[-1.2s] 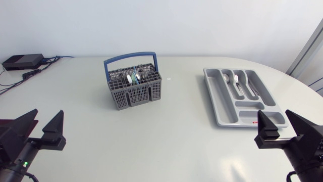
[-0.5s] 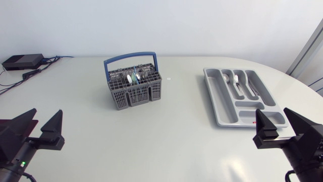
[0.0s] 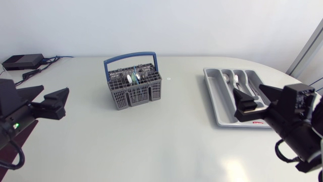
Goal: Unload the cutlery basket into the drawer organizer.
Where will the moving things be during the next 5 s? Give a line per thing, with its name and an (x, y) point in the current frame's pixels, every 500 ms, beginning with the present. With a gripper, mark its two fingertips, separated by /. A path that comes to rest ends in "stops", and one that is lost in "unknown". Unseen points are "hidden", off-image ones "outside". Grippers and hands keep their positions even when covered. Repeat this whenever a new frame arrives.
grey cutlery basket with blue handle: (134, 85) (134, 85) (134, 85) (135, 85) (135, 85) (137, 85) (140, 85) (140, 85) (140, 85) (140, 87) (145, 99)
left gripper: (43, 86)/(68, 88) (84, 79)/(88, 81) (98, 84)/(100, 86) (103, 86)/(105, 88) (108, 87)/(109, 89) (112, 88)/(113, 90) (115, 89)/(116, 91) (113, 88)/(115, 90) (112, 86)/(113, 88) (111, 87)/(113, 89) (108, 89)/(111, 92)
right gripper: (234, 89)/(259, 85) (196, 89)/(196, 81) (176, 86)/(174, 80) (169, 82)/(170, 77) (163, 79)/(165, 74) (159, 82)/(163, 77) (159, 90)/(162, 85) (155, 82)/(157, 76) (150, 74)/(152, 68) (152, 76)/(154, 72) (157, 87)/(159, 83)

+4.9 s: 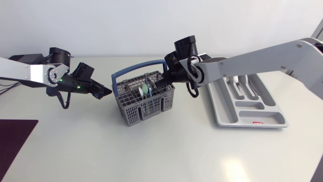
grey cutlery basket with blue handle: (144, 97) (147, 105) (147, 105) (147, 104) (146, 102) (148, 99) stops
left gripper: (110, 90)/(113, 92) (100, 85)/(107, 91) (102, 95)/(110, 102) (113, 96)/(118, 102) (117, 91)/(118, 96) (121, 89)/(121, 93) (119, 86)/(123, 92) (117, 83)/(124, 92) (118, 82)/(127, 92) (132, 91)/(137, 96) (141, 92)/(143, 95)
right gripper: (155, 84)/(157, 81) (164, 97)/(166, 91) (186, 92)/(191, 85) (174, 101)/(178, 94) (173, 109)/(177, 101) (173, 108)/(178, 100) (178, 107)/(186, 99) (185, 107)/(197, 98) (190, 107)/(205, 98) (190, 109)/(205, 100) (189, 110)/(204, 100)

